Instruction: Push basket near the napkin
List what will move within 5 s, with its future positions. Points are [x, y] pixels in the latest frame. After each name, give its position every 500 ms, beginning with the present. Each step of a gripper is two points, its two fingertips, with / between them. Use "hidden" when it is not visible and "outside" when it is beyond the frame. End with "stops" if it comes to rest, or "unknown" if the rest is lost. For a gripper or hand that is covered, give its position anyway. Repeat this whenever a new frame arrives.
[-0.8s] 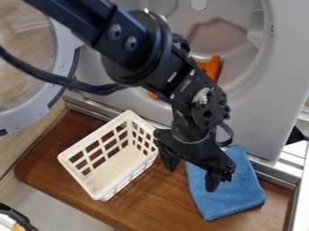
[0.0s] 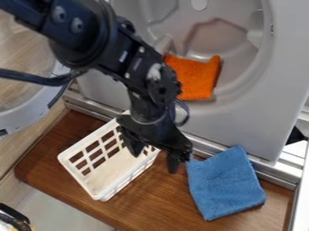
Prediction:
white plastic basket: [111, 155] [114, 156] [112, 155] [113, 161] [140, 178] [159, 191] [147, 185] [137, 176] [137, 166] [138, 163] [139, 163]
black robot gripper: [136, 156]/[172, 173] [139, 165]/[168, 182] [135, 165]/[157, 182] [140, 165]/[152, 175] [166, 171]/[177, 180] [186, 183]/[198, 191] [176, 182]/[187, 190] [167, 176]/[178, 185] [166, 169]/[177, 177] [161, 167]/[184, 179] [159, 162]/[190, 177]

